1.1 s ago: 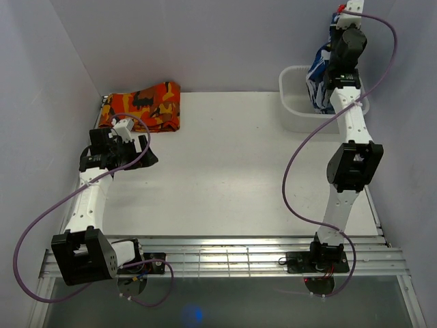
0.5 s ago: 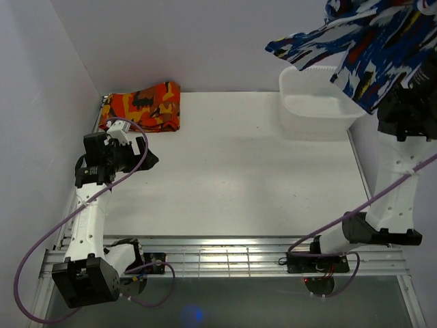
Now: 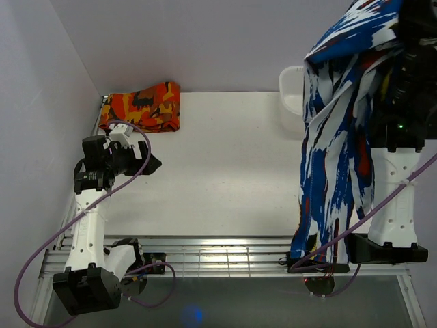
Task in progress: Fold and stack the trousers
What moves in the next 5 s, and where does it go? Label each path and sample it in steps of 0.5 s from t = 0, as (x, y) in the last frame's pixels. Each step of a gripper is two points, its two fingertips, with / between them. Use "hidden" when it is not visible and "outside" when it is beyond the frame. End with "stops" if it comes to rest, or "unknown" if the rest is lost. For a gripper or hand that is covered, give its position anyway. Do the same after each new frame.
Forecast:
blue patterned trousers: (343, 130) (285, 110) (245, 149) (252, 179) (249, 183) (235, 184) (218, 183) (212, 184) (208, 184) (213, 186) (234, 191)
robot's left gripper: (142, 162)/(160, 162) (143, 160)/(162, 162) (149, 159)/(166, 168) (175, 152)/(188, 160) (202, 162)/(211, 168) (165, 162)/(165, 162) (138, 171)/(138, 171) (132, 171)/(132, 171) (127, 169)/(127, 169) (117, 178)/(117, 178) (120, 176)/(124, 173)
robot's right gripper: outside (280, 76)/(282, 75) (253, 128)/(254, 128) (278, 192)/(282, 180) (284, 176)/(295, 153) (262, 152)/(276, 141) (288, 152)/(288, 152) (265, 147)/(281, 137) (250, 151)/(262, 138) (314, 176)/(323, 168) (325, 191)/(336, 178)

